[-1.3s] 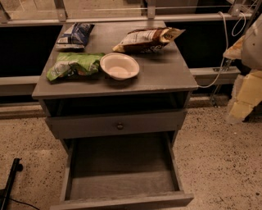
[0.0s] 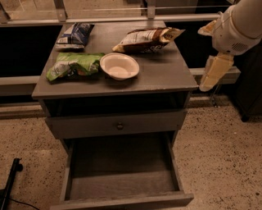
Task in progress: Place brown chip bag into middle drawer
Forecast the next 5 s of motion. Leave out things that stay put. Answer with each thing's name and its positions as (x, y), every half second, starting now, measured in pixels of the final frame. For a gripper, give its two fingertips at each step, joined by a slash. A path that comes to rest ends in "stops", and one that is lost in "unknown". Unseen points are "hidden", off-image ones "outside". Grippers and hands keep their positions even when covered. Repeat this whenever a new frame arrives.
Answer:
brown chip bag: (147, 40) (147, 40) (147, 40) (147, 40) (147, 40) (147, 40) (147, 40) (154, 35) (166, 25) (179, 31) (184, 52)
white bowl: (120, 66) (120, 66) (120, 66) (120, 66) (120, 66) (120, 66) (120, 66) (119, 68) (118, 69) (124, 71) (125, 71)
robot gripper: (198, 32)/(202, 89) (190, 21)/(194, 78) (176, 14)/(181, 69) (163, 12)/(169, 63) (158, 16)/(162, 60) (155, 24)/(156, 53) (155, 31)/(156, 43) (161, 18)/(162, 25) (174, 4)/(175, 9) (188, 7)/(188, 13) (193, 28)/(194, 34)

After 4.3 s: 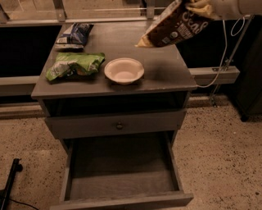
brown chip bag: (177, 24) (183, 45) (188, 66) (186, 75) (184, 85) (183, 129) (183, 174) (180, 202) (174, 198) (160, 168) (153, 168)
robot gripper: (186, 1)/(187, 6) (191, 21)/(192, 27) (196, 41)/(197, 48) (188, 65)/(188, 71) (180, 88)/(179, 94) (180, 125)/(180, 131) (180, 161)/(180, 167) (178, 184)/(179, 189) (172, 178)/(173, 183) (159, 157)/(159, 163) (154, 151)/(155, 157)

